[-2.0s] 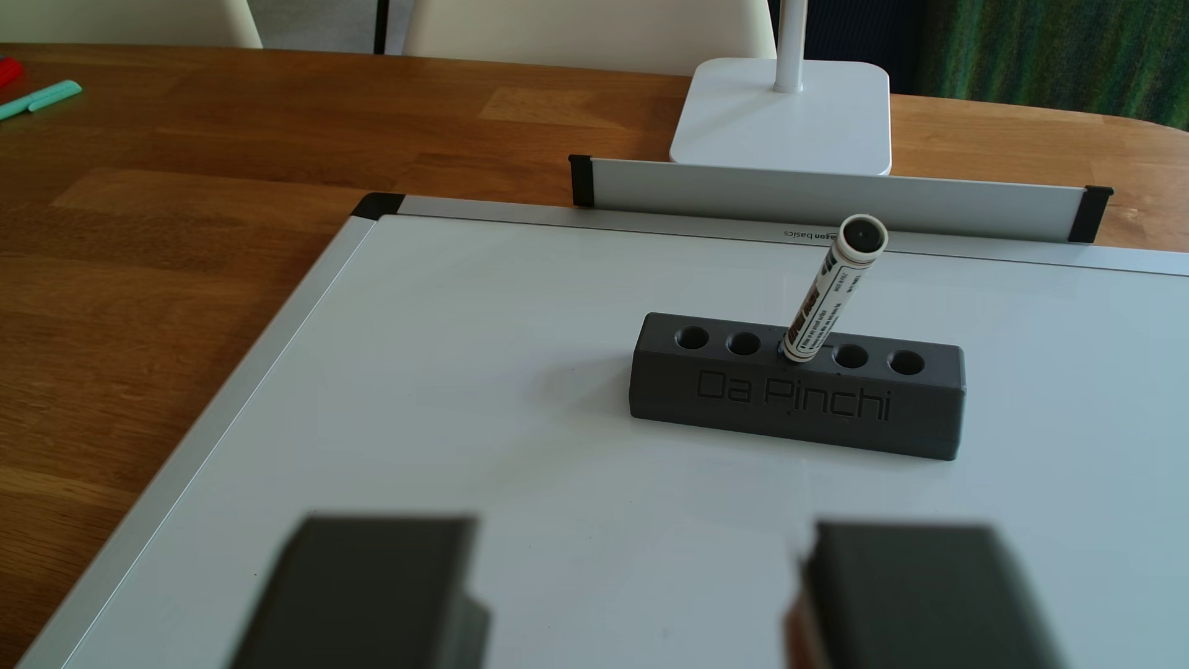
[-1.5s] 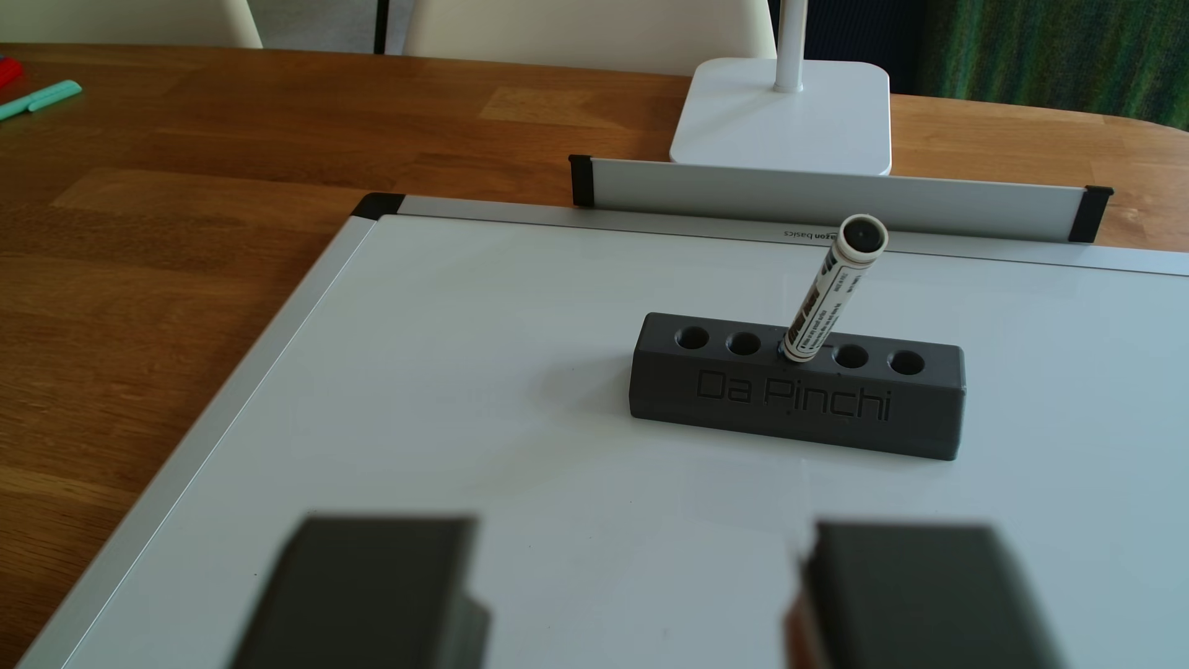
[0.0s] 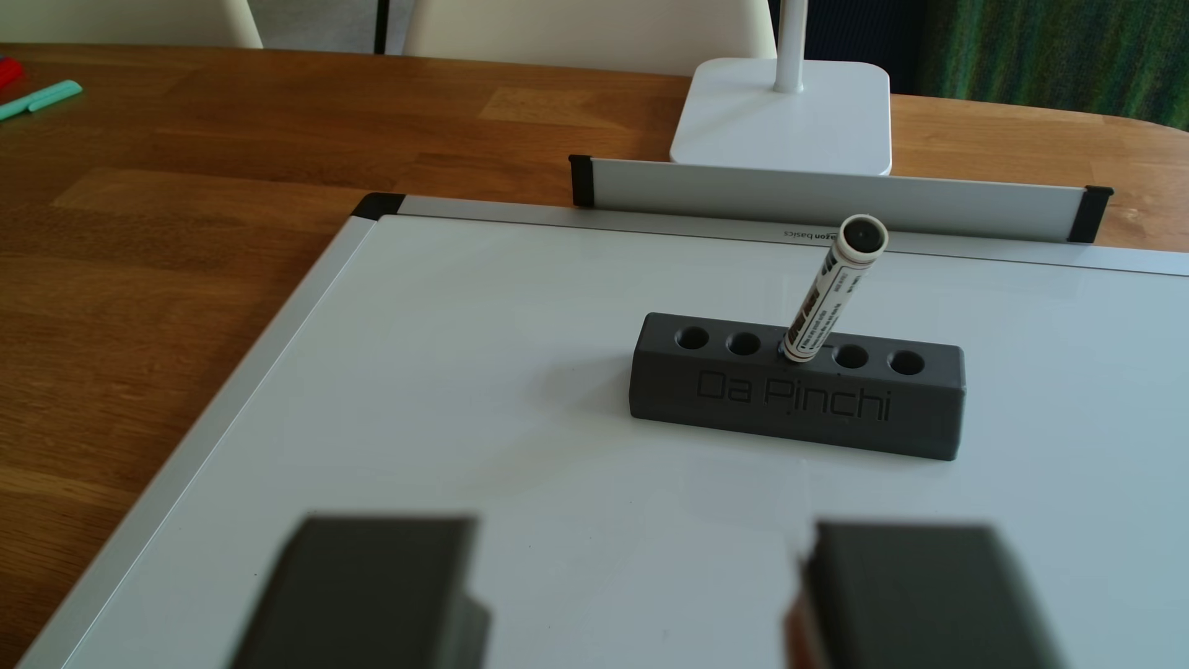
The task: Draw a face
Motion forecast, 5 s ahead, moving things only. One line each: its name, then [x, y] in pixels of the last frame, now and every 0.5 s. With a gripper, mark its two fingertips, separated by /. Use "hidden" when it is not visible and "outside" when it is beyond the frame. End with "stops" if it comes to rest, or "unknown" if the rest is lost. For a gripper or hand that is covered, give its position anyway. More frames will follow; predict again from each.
white whiteboard marker: [830, 294] [826, 335] [733, 421] [630, 420] [570, 540] [572, 556] [586, 516] [598, 481] [609, 451] [619, 424] [619, 424]

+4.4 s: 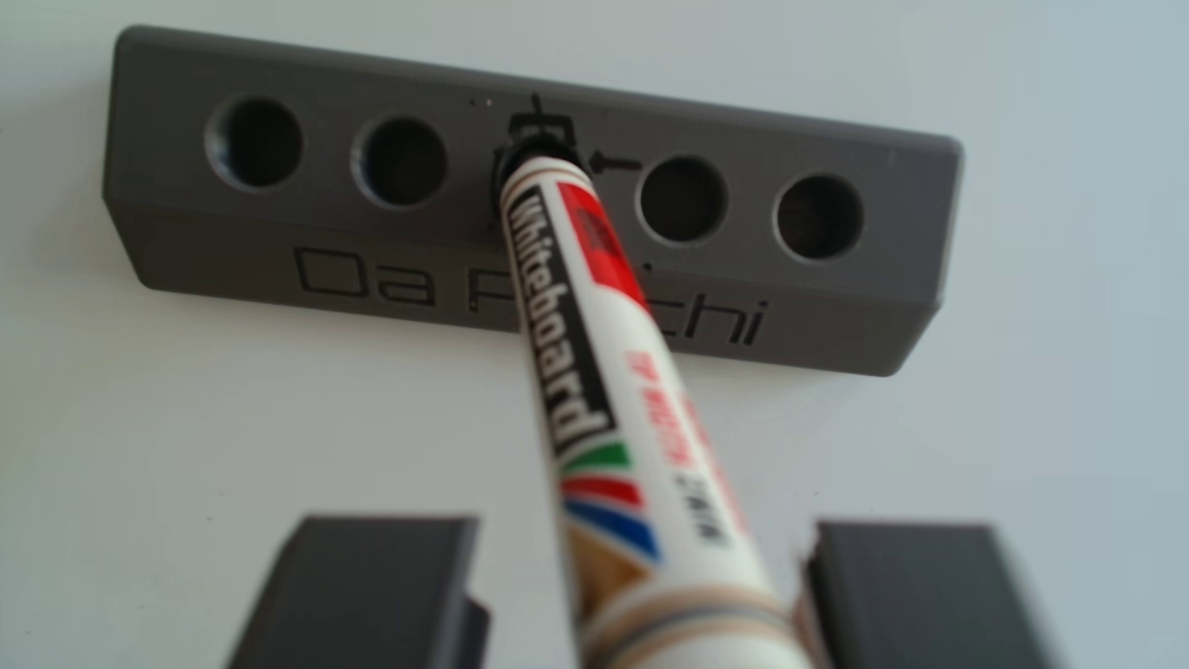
black two-finger gripper: [409, 520]/[888, 526] [409, 520]/[888, 526] [428, 521]/[867, 526] [450, 522]/[843, 525] [466, 523]/[826, 524] [474, 524]/[814, 524] stops

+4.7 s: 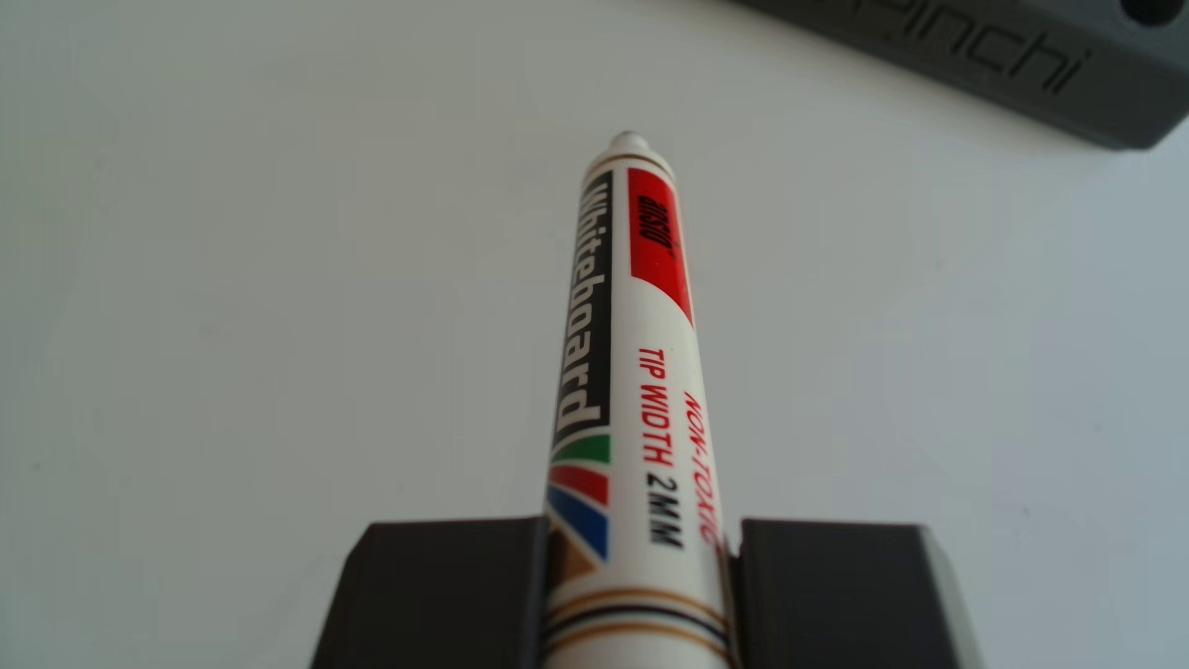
white whiteboard marker: [633, 409] [633, 409] [633, 409] [638, 390] [643, 372] [639, 387] [635, 403] stops

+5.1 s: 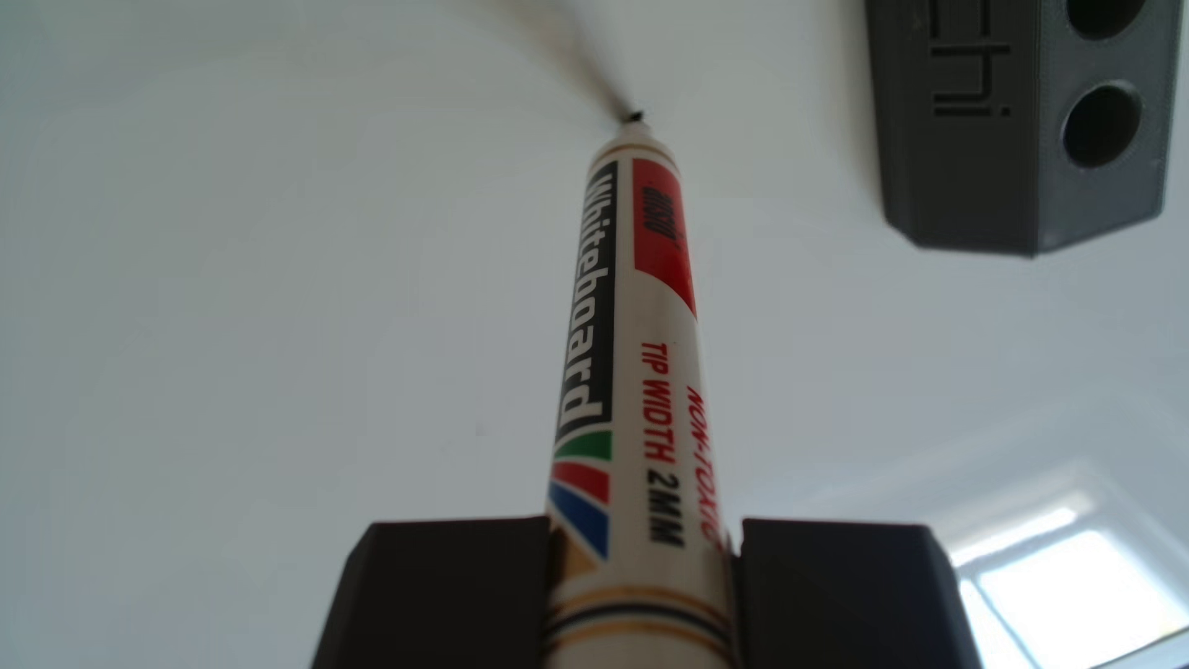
white whiteboard marker: [635, 403] [639, 401] [637, 402] [635, 403] [635, 403] [635, 403] [635, 404] [635, 405] [648, 338] [656, 307] [655, 326]

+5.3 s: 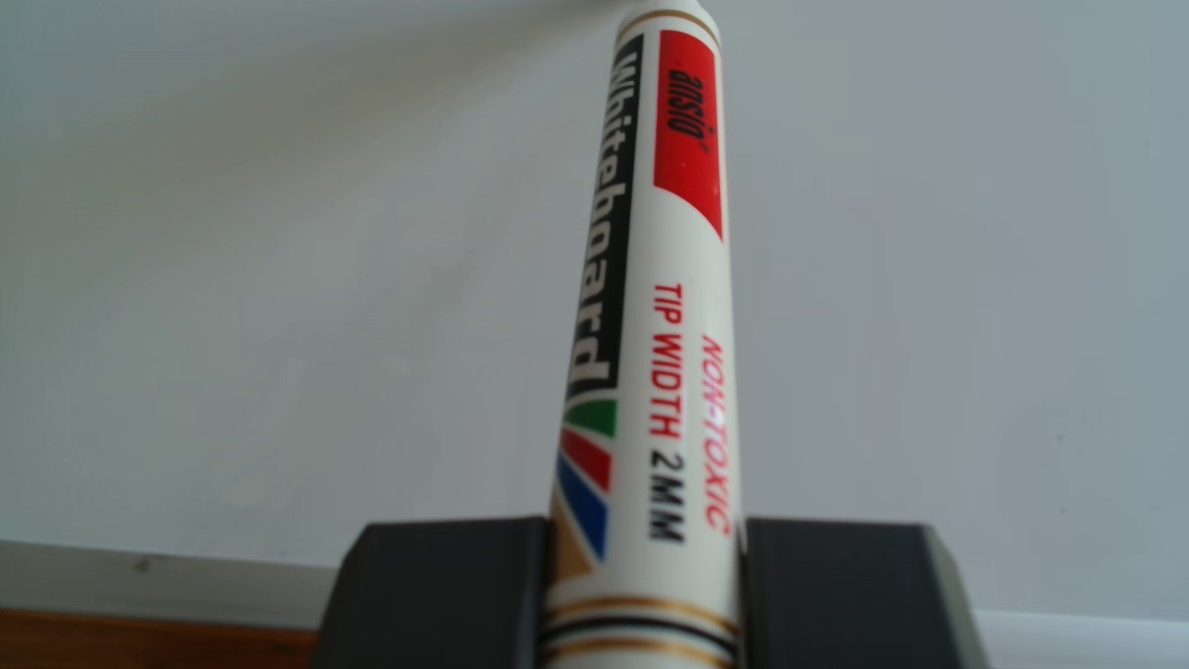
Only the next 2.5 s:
white whiteboard marker: [654, 338] [637, 396] stops

